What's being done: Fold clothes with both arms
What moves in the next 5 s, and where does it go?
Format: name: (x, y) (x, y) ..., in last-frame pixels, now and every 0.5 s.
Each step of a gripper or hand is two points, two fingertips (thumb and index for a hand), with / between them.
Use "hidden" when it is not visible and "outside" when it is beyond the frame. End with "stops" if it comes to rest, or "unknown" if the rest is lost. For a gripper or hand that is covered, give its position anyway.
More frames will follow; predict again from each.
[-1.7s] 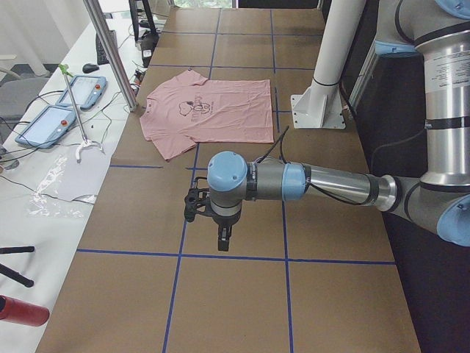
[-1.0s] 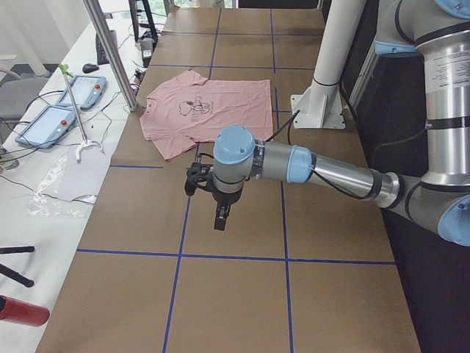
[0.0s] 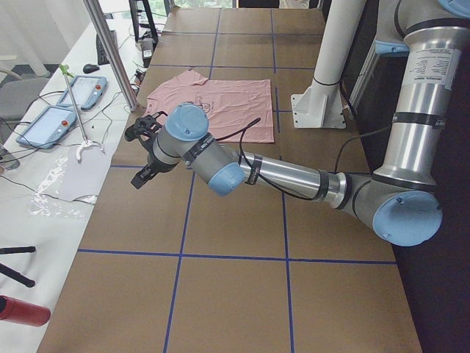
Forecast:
robot's left gripper: (140, 184)/(161, 166) (147, 162)/(167, 147) (152, 152)/(171, 137) stops
robot's right gripper: outside (197, 8)/(196, 4) (188, 29)/(189, 25) (189, 56)/(190, 52) (191, 67)/(193, 63) (191, 70)/(192, 66) (190, 72)/(191, 68) (189, 73)/(191, 69) (190, 72)/(191, 71) (189, 71)/(189, 71) (186, 79)/(186, 79)

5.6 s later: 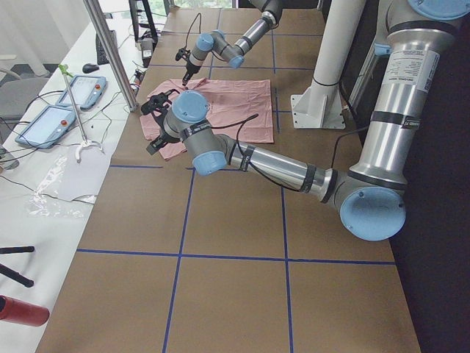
robot's left gripper: (154, 150)/(174, 135) (159, 151)/(177, 136) (167, 136)/(179, 121) (169, 137)/(174, 127) (159, 151)/(163, 143) (158, 156)/(162, 148) (160, 157)/(164, 149) (162, 159)/(166, 151) (163, 159)/(166, 153) (166, 158)/(167, 155) (168, 147)/(168, 146)
robot's right gripper: (185, 86)/(186, 85) (179, 83)/(183, 75) (178, 55)/(181, 47) (193, 35)/(193, 28) (197, 32)/(197, 26) stops

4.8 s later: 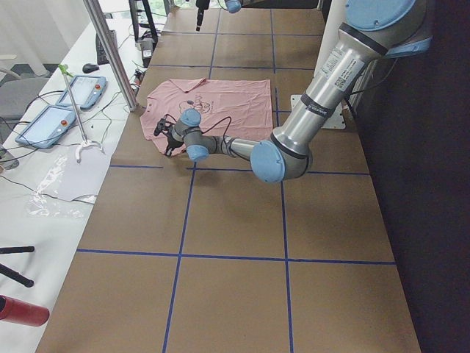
robot's left gripper: (167, 154)/(167, 154) (170, 131)/(170, 131) (178, 118)/(178, 118) (178, 118)/(179, 115) (189, 112)/(194, 100) (216, 111)/(221, 97) (250, 117)/(251, 103) (268, 136)/(266, 125) (271, 142)/(269, 132) (271, 143)/(270, 135) (271, 144)/(270, 137)
robot's right gripper: (198, 32)/(199, 26) (198, 33)/(199, 26) (198, 33)/(199, 26) (199, 34)/(199, 28) (207, 44)/(209, 38) (237, 61)/(238, 55) (258, 73)/(260, 67) stops

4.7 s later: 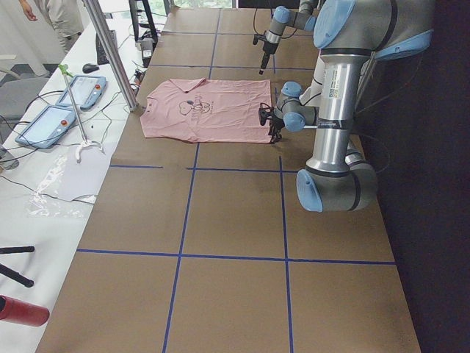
pink T-shirt: (209, 111) (209, 111) (209, 111) (209, 111) (209, 110) (209, 110) (209, 110) (209, 110) (211, 109) (221, 108) (231, 106)
robot's left gripper: (271, 143)/(270, 136) (271, 144)/(270, 137) (272, 143)/(272, 138) (273, 139)/(272, 139) (273, 136)/(273, 136) (273, 131)/(273, 131) (273, 130)/(273, 130) (273, 130)/(273, 129) (273, 129)/(273, 129) (275, 122)/(275, 122) (292, 96)/(292, 96)
robot's right gripper: (261, 75)/(262, 69) (261, 75)/(262, 69) (260, 75)/(262, 69) (261, 75)/(262, 68) (263, 78)/(265, 72) (265, 82)/(267, 77) (267, 83)/(269, 78) (269, 84)/(270, 80) (269, 83)/(269, 82) (268, 78)/(268, 78) (278, 49)/(279, 49)

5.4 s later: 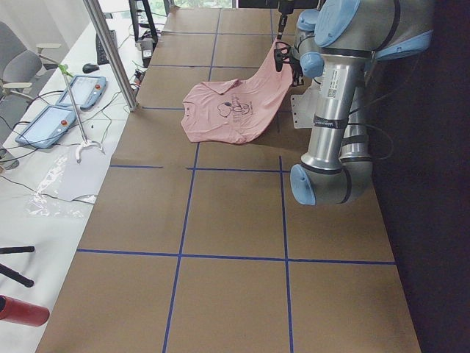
pink T-shirt: (238, 105) (230, 109) (222, 112) (221, 112) stops
robot's left gripper: (293, 86)/(293, 86) (264, 92)/(264, 92) (235, 101)/(235, 101) (215, 113)/(215, 113) (201, 127)/(201, 126) (196, 133)/(196, 132) (194, 134)/(194, 134) (194, 139)/(195, 135) (204, 139)/(208, 126) (235, 140)/(235, 129) (247, 140)/(247, 134)
robot's right gripper: (279, 40)/(279, 40) (253, 49)/(253, 49) (227, 52)/(227, 52) (213, 62)/(213, 62) (204, 71)/(204, 71) (200, 74)/(200, 74) (197, 75)/(197, 75) (196, 80)/(197, 75) (202, 70)/(203, 61) (208, 64)/(208, 56) (208, 64)/(208, 56)

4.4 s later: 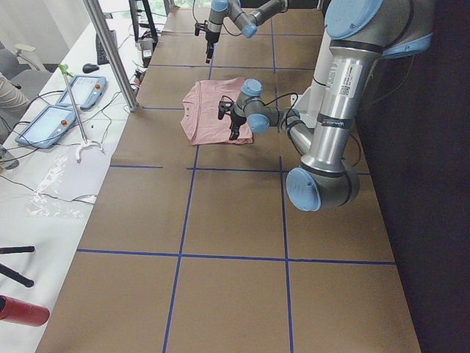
pink T-shirt: (217, 113) (217, 113) (217, 113) (217, 113) (212, 119) (205, 125) (196, 133) (190, 138) stops
human hand on the right: outside outside (40, 40)/(44, 44) (28, 24)/(31, 28) (35, 50)/(39, 54) (37, 65)/(41, 68) (26, 53)/(30, 56) (20, 46)/(23, 50) (25, 46)/(29, 49) (27, 49)/(31, 52) (20, 56)/(25, 59)
robot's left gripper: (230, 141)/(231, 127) (246, 140)/(245, 133) (249, 142)/(249, 136) (249, 141)/(249, 141) (232, 147)/(232, 146) (181, 154)/(182, 154) (150, 166)/(150, 165) (154, 162)/(164, 153) (156, 162)/(168, 150) stops
robot's right gripper: (208, 64)/(208, 56) (208, 64)/(208, 56) (209, 64)/(209, 56) (208, 64)/(209, 56) (209, 64)/(209, 56) (208, 64)/(209, 55) (208, 66)/(209, 57) (203, 85)/(207, 78) (201, 100)/(205, 95) (203, 106)/(206, 102) (205, 109)/(207, 104)

